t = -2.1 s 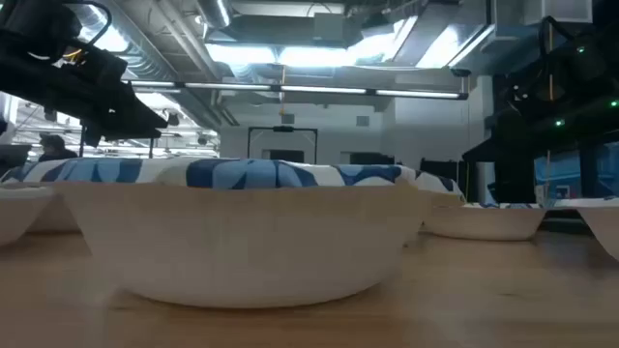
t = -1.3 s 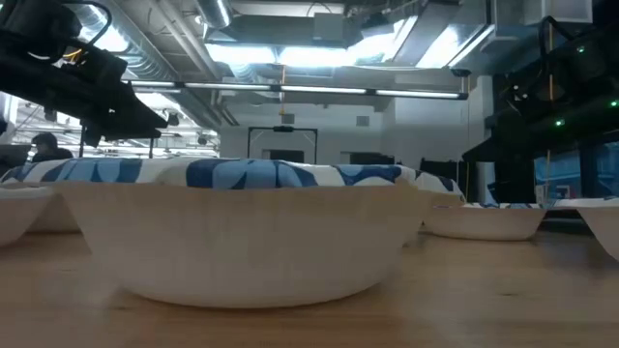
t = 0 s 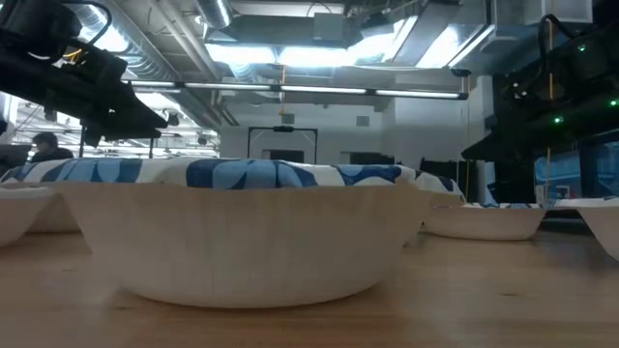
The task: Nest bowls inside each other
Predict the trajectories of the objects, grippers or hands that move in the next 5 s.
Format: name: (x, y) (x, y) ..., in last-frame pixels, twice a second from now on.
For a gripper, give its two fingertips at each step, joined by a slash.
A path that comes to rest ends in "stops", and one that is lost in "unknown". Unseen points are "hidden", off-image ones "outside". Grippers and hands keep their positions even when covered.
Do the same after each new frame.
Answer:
blue-patterned paper bowl: (235, 230) (235, 230) (235, 230) (235, 230) (235, 230) (235, 230) (235, 230) (235, 230) (235, 230) (215, 229) (189, 226)
blue-patterned paper bowl: hidden hidden hidden hidden hidden hidden hidden hidden (342, 162) (359, 141) (363, 107)
robot's right gripper: (465, 161)/(466, 162) (464, 160)/(466, 161) (456, 138)/(466, 154) (435, 96)/(436, 109) (381, 155)/(380, 153) (379, 205)/(368, 196) (374, 216)/(371, 213) (357, 178)/(357, 178) (363, 140)/(363, 140) (389, 120)/(389, 120) (390, 39)/(389, 40)

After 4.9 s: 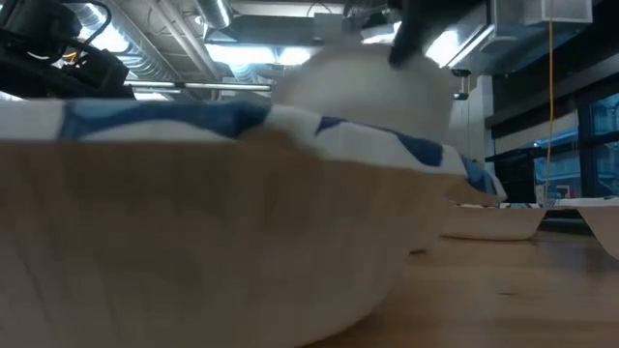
blue-patterned paper bowl: (189, 226) (189, 226) (189, 226) (189, 226) (189, 226) (189, 226) (184, 220) (155, 231) (196, 190) (282, 128) (306, 116)
blue-patterned paper bowl: (362, 104) (369, 118) hidden hidden hidden hidden hidden (375, 212) stops
robot's right gripper: (395, 65)/(395, 65) (398, 94)/(398, 94) (408, 175)/(401, 172) (408, 170)/(391, 168) (306, 44)/(297, 74) (259, 118)/(260, 134) (259, 215)/(262, 220) (235, 181)/(235, 182) (249, 123)/(250, 124) (291, 82)/(291, 83) (304, 67)/(304, 67)

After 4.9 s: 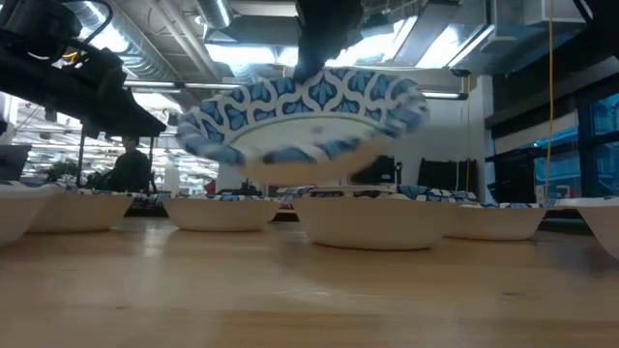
blue-patterned paper bowl: (303, 127) (321, 72) (366, 120) (368, 150) (371, 179) (373, 203) (373, 203) (373, 203) (373, 203) (373, 203) (362, 201)
blue-patterned paper bowl: (375, 212) (375, 212) (375, 212) (374, 212) (372, 212) (371, 212) (371, 212) (371, 212) (371, 212) (371, 212) (361, 211)
blue-patterned paper bowl: (373, 220) (373, 220) (373, 220) (372, 220) (371, 220) (370, 219) (370, 219) (370, 219) (370, 219) (370, 219) (359, 219)
robot's right gripper: (302, 81)/(302, 82) (332, 48)/(332, 49) (379, 101)/(379, 101) (385, 148)/(385, 149) (397, 150)/(401, 155) (477, 185)/(475, 186) (513, 213)/(511, 214) (486, 200)/(485, 204) (480, 199)/(475, 200) (513, 231)/(508, 230) (505, 229)/(504, 229)

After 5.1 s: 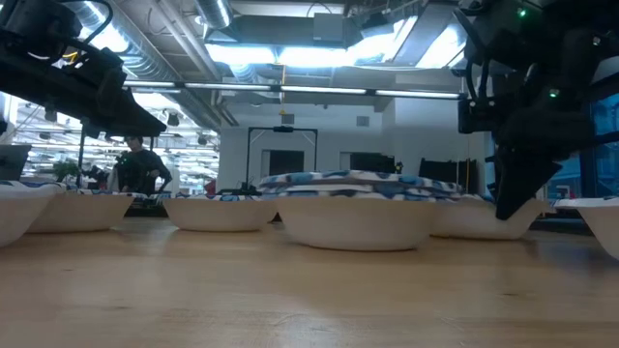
blue-patterned paper bowl: (359, 201) (359, 201) (359, 201) (354, 170) (309, 196) (275, 196) (186, 189) (135, 188) (135, 188) (174, 174) (271, 142)
blue-patterned paper bowl: (358, 211) (359, 211) (359, 211) (354, 177) (308, 206) (273, 207) (184, 204) (133, 206) (133, 206) (172, 189) (270, 148)
blue-patterned paper bowl: (356, 219) (358, 219) (358, 219) (354, 186) (307, 219) (272, 221) (184, 222) (133, 228) (133, 228) (172, 208) (269, 156)
blue-patterned paper bowl: (476, 217) (432, 164) (376, 86) (373, 156) (383, 155) (375, 148) (360, 159) (337, 120) (280, 63) (251, 83) (285, 120)
robot's right gripper: (502, 228)/(502, 228) (440, 154)/(440, 154) (393, 63)/(393, 64) (405, 161)/(405, 162) (399, 141)/(396, 150) (372, 112)/(370, 125) (373, 118)/(373, 120) (366, 90)/(366, 90) outside outside (312, 95)/(312, 95)

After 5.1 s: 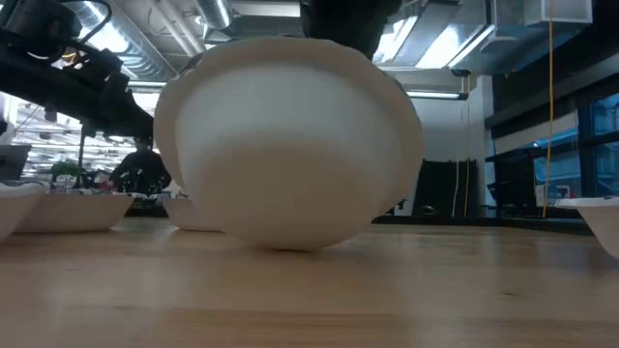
blue-patterned paper bowl: (290, 135) (351, 184) (368, 200) (365, 202) (358, 204) stops
blue-patterned paper bowl: (289, 140) (350, 192) (368, 209) (364, 211) (357, 212) stops
blue-patterned paper bowl: (288, 146) (349, 201) (368, 218) (364, 220) (357, 220) stops
blue-patterned paper bowl: (292, 128) (353, 174) (370, 191) (367, 188) (361, 184) (360, 193) stops
robot's right gripper: (313, 99)/(313, 99) (362, 159)/(362, 159) (380, 202)/(379, 201) (373, 198)/(373, 199) (345, 125)/(347, 135) (426, 87)/(415, 96) (482, 42)/(481, 48) (598, 135)/(585, 144) outside outside outside

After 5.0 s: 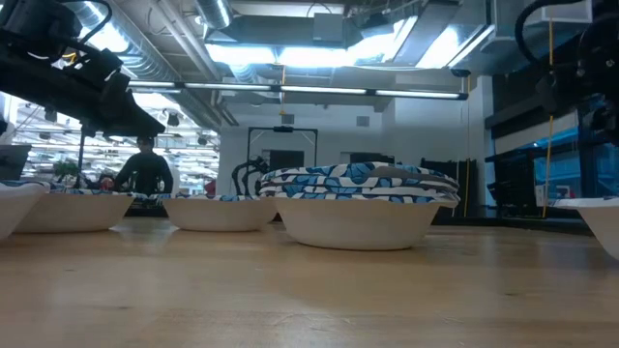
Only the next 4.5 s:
blue-patterned paper bowl: (607, 225) (606, 225) (586, 168) (501, 86) (398, 112) (366, 158) (366, 180) stops
robot's left gripper: (157, 136)/(163, 133) (157, 136)/(163, 133) (157, 136)/(163, 133) (157, 136)/(163, 133) (157, 136)/(163, 133) (157, 136)/(164, 133) (157, 136)/(164, 133) (167, 127)/(169, 120) (170, 111)/(166, 106) (182, 136)/(171, 134)
robot's right gripper: outside outside outside (516, 93)/(517, 94) (418, 134)/(418, 134) (397, 171)/(398, 174) (386, 153)/(390, 166) (364, 97)/(369, 116) (361, 105)/(366, 121) (359, 107)/(365, 122)

